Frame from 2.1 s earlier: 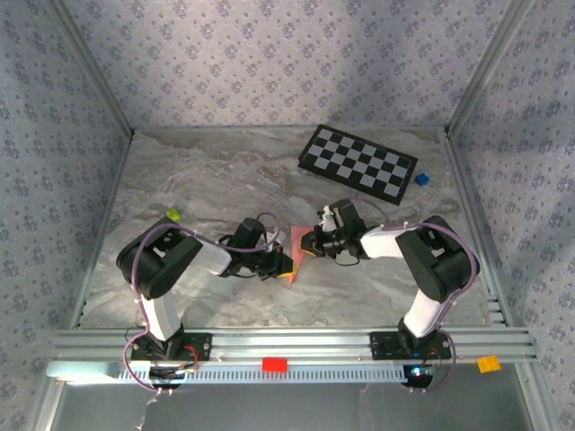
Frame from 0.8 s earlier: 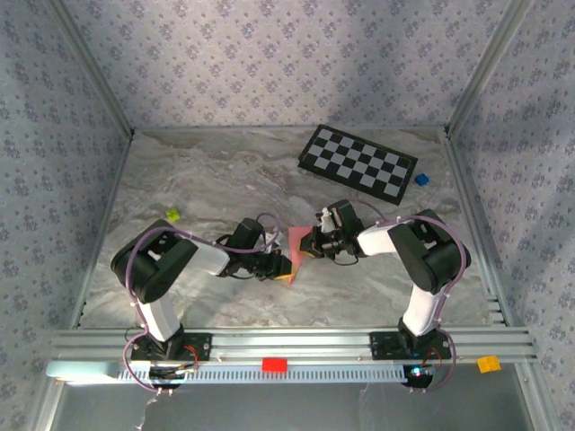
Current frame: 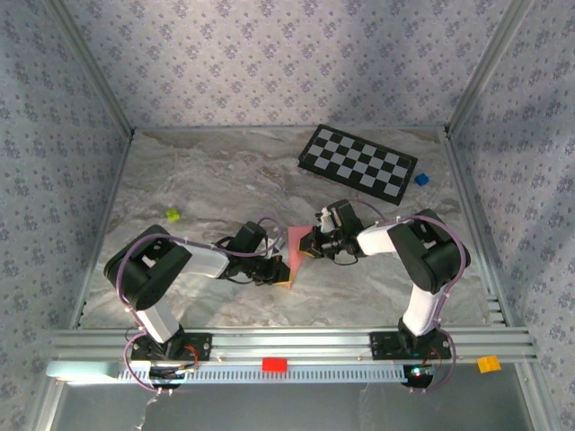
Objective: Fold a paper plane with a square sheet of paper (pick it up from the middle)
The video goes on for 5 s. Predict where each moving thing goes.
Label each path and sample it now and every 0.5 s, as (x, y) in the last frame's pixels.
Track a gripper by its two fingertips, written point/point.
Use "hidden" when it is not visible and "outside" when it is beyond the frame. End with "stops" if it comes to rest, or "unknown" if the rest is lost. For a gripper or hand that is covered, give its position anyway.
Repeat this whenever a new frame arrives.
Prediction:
robot's left gripper: (292, 281)/(292, 281) (291, 283)/(291, 283) (287, 285)/(288, 285) (288, 273)/(289, 272) (303, 262)/(303, 262) (298, 275)/(298, 275) (293, 281)/(293, 281) (282, 294)/(282, 294) (298, 259)/(298, 259) (297, 262)/(297, 262) (291, 272)/(291, 272)
robot's right gripper: (298, 249)/(299, 250) (298, 250)/(299, 250) (298, 250)/(299, 250) (298, 250)/(299, 250) (298, 250)/(298, 250) (298, 250)/(298, 250) (297, 250)/(298, 250) (297, 250)/(298, 250) (297, 250)/(298, 250) (297, 249)/(298, 249) (305, 239)/(307, 240)

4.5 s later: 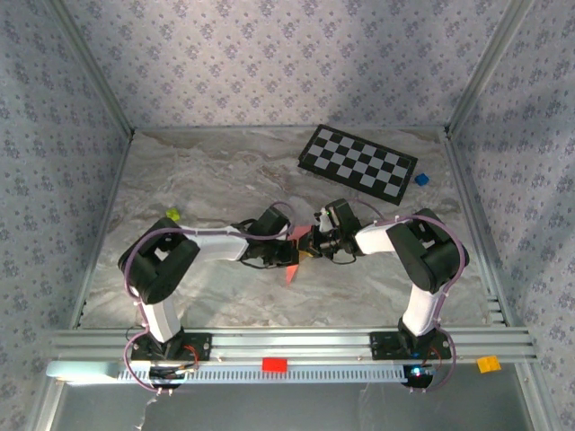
pink folded paper: (296, 248) (294, 251) (293, 254) (293, 255) (293, 255) (293, 255) (293, 255) (291, 257) stops
robot's left gripper: (297, 262)/(297, 262) (291, 272)/(291, 272) (291, 273)/(291, 273) (290, 274)/(290, 274) (290, 274)/(290, 274) (290, 274)/(290, 274) (290, 274)/(290, 274) (284, 278)/(284, 278) (294, 269)/(295, 269) (281, 288)/(282, 288) (267, 271)/(270, 270)
robot's right gripper: (297, 249)/(298, 249) (305, 239)/(307, 240) (302, 247)/(303, 247) (302, 249)/(302, 249) (297, 256)/(297, 256) (307, 239)/(307, 239) (312, 222)/(313, 222) (301, 251)/(301, 251) (301, 251)/(302, 251) (302, 251)/(302, 251) (298, 247)/(300, 247)

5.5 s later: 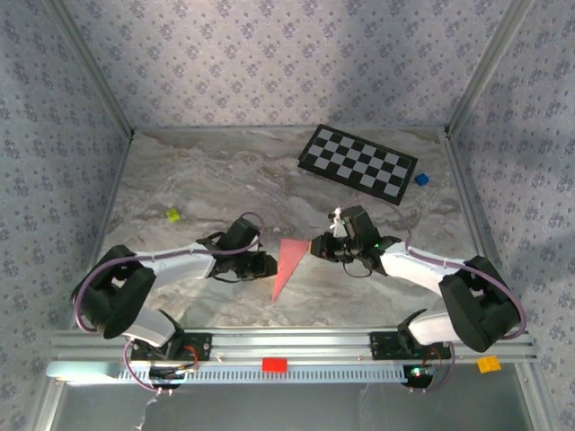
pink folded paper: (288, 260) (288, 260) (289, 260) (291, 260) (292, 260) (293, 260) (293, 260) (287, 258) (275, 255) (266, 252) (266, 253)
robot's left gripper: (270, 273)/(276, 272) (274, 274)/(281, 273) (277, 274)/(282, 273) (280, 277)/(285, 276) (285, 276)/(288, 276) (288, 274)/(291, 274) (289, 275)/(293, 275) (293, 277)/(294, 276) (278, 259)/(278, 259) (263, 263)/(263, 263) (262, 266)/(263, 266)
robot's right gripper: (310, 249)/(313, 250) (313, 254)/(316, 255) (309, 258)/(311, 259) (303, 262)/(305, 263) (299, 268)/(300, 268) (299, 271)/(300, 271) (299, 271)/(299, 271) (298, 271)/(299, 271) (307, 261)/(309, 262) (314, 259)/(315, 260) (315, 260)/(316, 261)

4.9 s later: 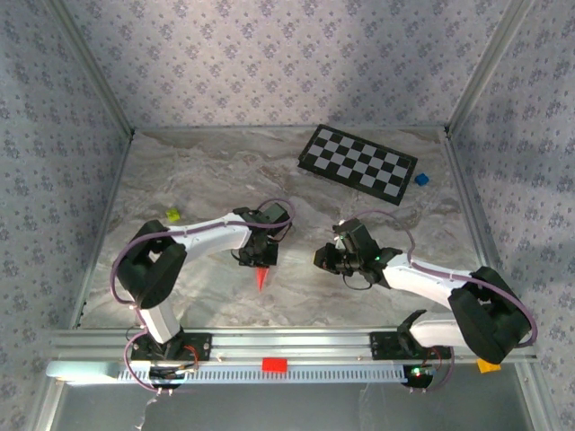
robot's left gripper: (262, 265)/(263, 265) (261, 266)/(264, 267) (259, 266)/(264, 267) (258, 265)/(269, 265) (260, 261)/(272, 261) (261, 259)/(273, 259) (259, 251)/(274, 251) (178, 220)/(211, 212) (146, 224)/(178, 216) (157, 214)/(188, 208) (157, 211)/(188, 206)
robot's right gripper: (315, 260)/(316, 261) (315, 260)/(317, 261) (315, 260)/(317, 260) (317, 259)/(319, 260) (319, 256)/(322, 257) (320, 255)/(322, 256) (325, 254)/(331, 256) (386, 209)/(415, 216) (384, 210)/(410, 211) stops

